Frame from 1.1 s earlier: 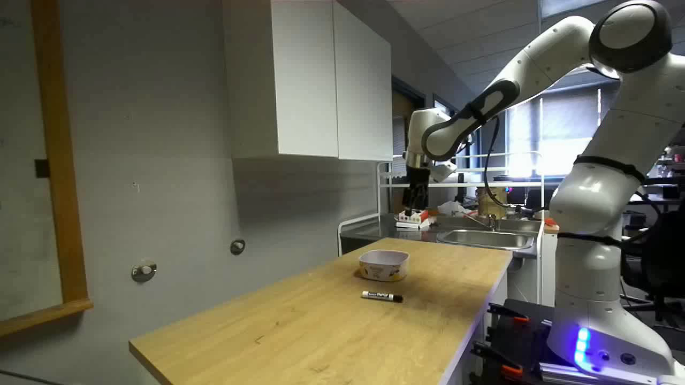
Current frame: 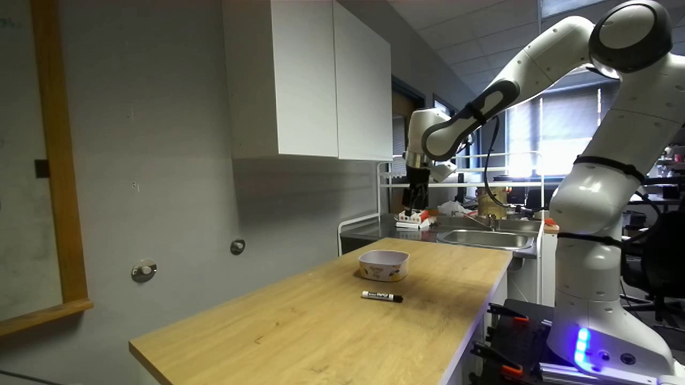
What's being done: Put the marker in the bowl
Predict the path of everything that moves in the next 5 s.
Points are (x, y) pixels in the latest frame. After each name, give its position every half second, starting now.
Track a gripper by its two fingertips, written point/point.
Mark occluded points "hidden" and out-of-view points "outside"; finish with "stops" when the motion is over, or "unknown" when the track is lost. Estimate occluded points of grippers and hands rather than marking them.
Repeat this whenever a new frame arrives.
black and white marker: (382, 296) (382, 296) (382, 296) (382, 296) (382, 296) (382, 296) (382, 296) (382, 297) (380, 292) (374, 263) (368, 233)
gripper: (419, 206)/(409, 215) (415, 206)/(404, 215) (385, 227)/(376, 238) (362, 259)/(353, 271) (363, 282)/(355, 294) (367, 284)/(358, 296) (375, 292)/(367, 303) (375, 296)/(371, 302) (374, 294)/(373, 297) (367, 257)/(365, 260) (361, 228)/(360, 231)

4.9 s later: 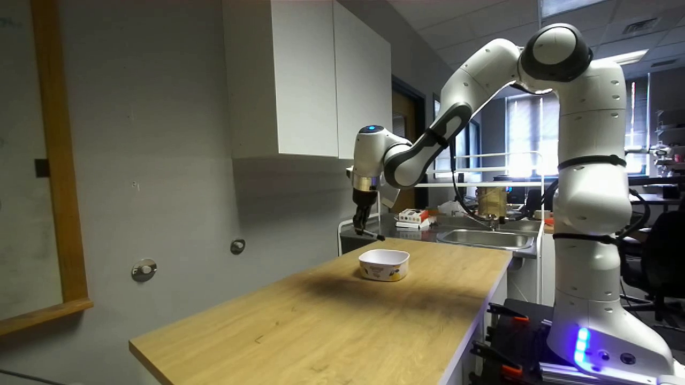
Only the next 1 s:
black and white marker: (368, 233) (368, 235) (368, 253)
gripper: (361, 230)/(360, 233) (361, 231)/(360, 233) (362, 250)/(361, 253)

